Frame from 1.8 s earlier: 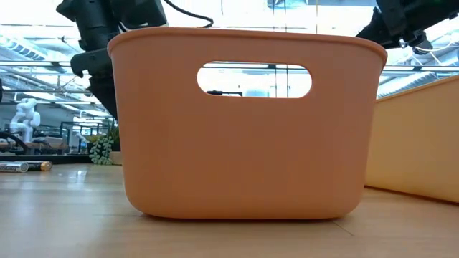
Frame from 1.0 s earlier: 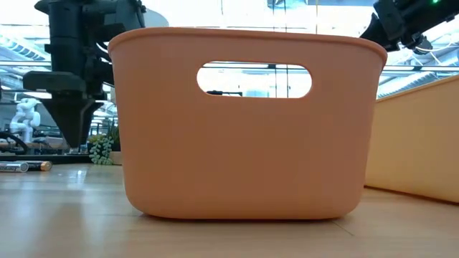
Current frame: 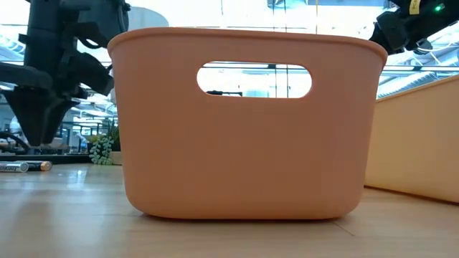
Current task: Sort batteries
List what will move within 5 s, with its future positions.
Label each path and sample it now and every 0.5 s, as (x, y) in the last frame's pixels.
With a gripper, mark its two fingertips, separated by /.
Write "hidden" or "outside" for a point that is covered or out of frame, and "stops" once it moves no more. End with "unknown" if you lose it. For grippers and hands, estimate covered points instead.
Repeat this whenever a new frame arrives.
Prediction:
silver battery: (10, 168) (8, 168) (9, 168) (10, 168) (8, 168) (4, 168) (0, 168) hidden (261, 21) (319, 24) (387, 54)
left gripper: (34, 146)/(48, 143) (6, 164)/(19, 159) (1, 166)/(16, 162) (2, 165)/(18, 160) (2, 166)/(19, 161) (1, 170)/(16, 167) (19, 163)/(31, 161) (110, 107)/(116, 105) (218, 39)/(217, 40) (322, 11)/(317, 15) (390, 40)/(384, 43)
right gripper: (337, 92)/(341, 94) (337, 92)/(341, 94) (336, 91)/(341, 93) (335, 91)/(340, 93) (335, 90)/(339, 92) (334, 90)/(339, 92) (333, 90)/(337, 92) (328, 89)/(332, 91) (325, 89)/(329, 91) (326, 90)/(330, 92) (340, 95)/(344, 97)

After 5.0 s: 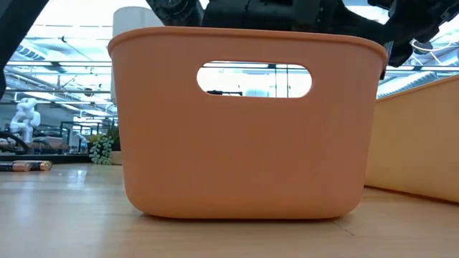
silver battery: (387, 54) (382, 87) hidden hidden hidden hidden hidden hidden hidden hidden hidden
black and copper battery: (34, 166) (34, 166) (34, 166) (34, 166) (34, 166) (34, 166) (34, 166) (29, 166) (25, 166) stops
silver and black battery: hidden hidden hidden hidden hidden hidden hidden hidden (54, 165) (66, 164) (77, 164)
left gripper: (390, 40)/(384, 43) (391, 80)/(384, 78) (385, 77)/(376, 76) (378, 74)/(367, 74) (266, 97)/(262, 96) (126, 127)/(132, 125) (13, 152)/(27, 150) (7, 162)/(17, 160) (0, 172)/(7, 170) (65, 129)/(71, 126) (129, 85)/(134, 83)
right gripper: (340, 95)/(344, 97) (344, 99)/(349, 101) (343, 99)/(347, 101) (342, 99)/(346, 101) (328, 94)/(332, 97) (312, 88)/(315, 92) (299, 84)/(302, 88) stops

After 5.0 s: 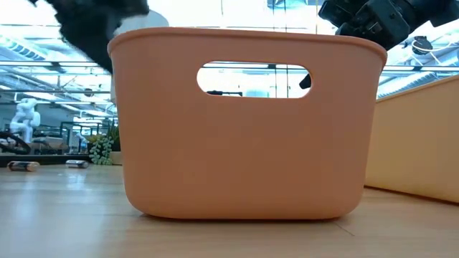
left gripper: (129, 85)/(134, 83) (172, 95)/(177, 92) (214, 105)/(220, 101) (222, 104)/(229, 100) (206, 96)/(214, 92) (193, 92)/(201, 87) (188, 101)/(196, 97) (188, 105)/(196, 101) stops
right gripper: (300, 85)/(303, 88) (300, 85)/(303, 88) (300, 85)/(303, 89) (304, 93)/(308, 95) (310, 105)/(317, 106) (316, 122)/(325, 122) (318, 152)/(330, 152) (329, 163)/(341, 163) (334, 165)/(342, 165) (334, 156)/(340, 156) (331, 140)/(337, 140)

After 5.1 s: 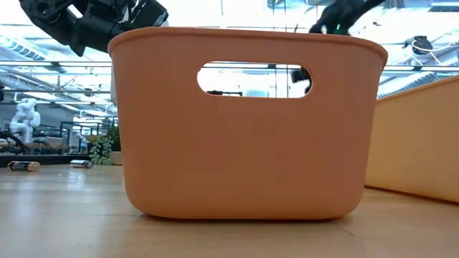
black and copper battery: (24, 166) (24, 166) (24, 166) (24, 166) (24, 166) (24, 166) (24, 166) (23, 166) (27, 166) (77, 144) (152, 84)
left gripper: (188, 106)/(196, 102) (188, 106)/(196, 102) (188, 106)/(196, 102) (188, 106)/(196, 102) (144, 118)/(152, 115) (97, 131)/(105, 129) (36, 150)/(52, 147) (6, 172)/(27, 168) (20, 171)/(29, 169) (75, 148)/(81, 145) (152, 84)/(154, 82)
right gripper: (330, 136)/(336, 136) (358, 131)/(365, 131) (385, 126)/(393, 126) (407, 123)/(417, 123) (376, 107)/(388, 108) (344, 90)/(356, 92) (324, 80)/(337, 81) stops

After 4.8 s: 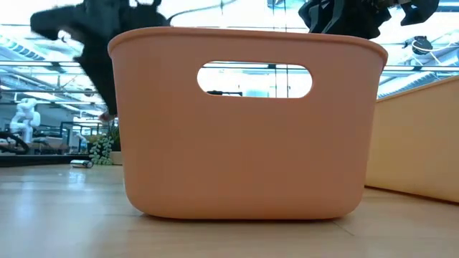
black and copper battery: (115, 115) (207, 37) (304, 33) (385, 70) hidden hidden hidden hidden hidden hidden hidden
silver and black battery: (82, 164) (82, 164) (82, 164) (82, 164) (82, 164) (82, 164) (82, 164) (82, 164) (82, 164) (82, 164) (72, 164)
left gripper: (114, 117)/(120, 114) (209, 35)/(206, 34) (310, 28)/(302, 28) (381, 65)/(374, 66) (326, 81)/(324, 81) (270, 98)/(273, 96) (212, 115)/(220, 112) (145, 136)/(154, 134) (77, 158)/(89, 156) (82, 163)/(94, 161) (73, 167)/(86, 166)

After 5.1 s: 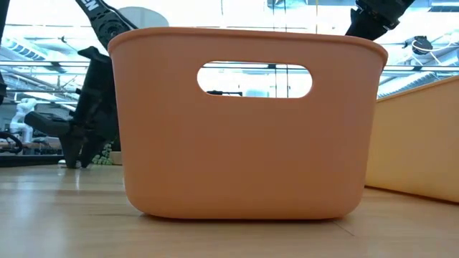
silver and black battery: (70, 164) (69, 164) (95, 154) (188, 110) (281, 65) (355, 57) (383, 85) hidden hidden hidden hidden
left gripper: (71, 168)/(84, 167) (72, 168)/(81, 168) (100, 158)/(106, 156) (192, 107)/(194, 107) (284, 56)/(282, 58) (359, 44)/(354, 46) (386, 73)/(377, 74) (356, 66)/(344, 68) (273, 54)/(270, 54) (203, 67)/(210, 64) (187, 89)/(195, 85)
right gripper: (326, 86)/(335, 89) (323, 85)/(333, 87) (323, 85)/(333, 87) (323, 85)/(333, 87) (323, 85)/(333, 87) (324, 85)/(333, 87) (324, 85)/(334, 87) (324, 85)/(333, 87) (320, 86)/(329, 89) (306, 100)/(315, 102) (283, 127)/(293, 128)

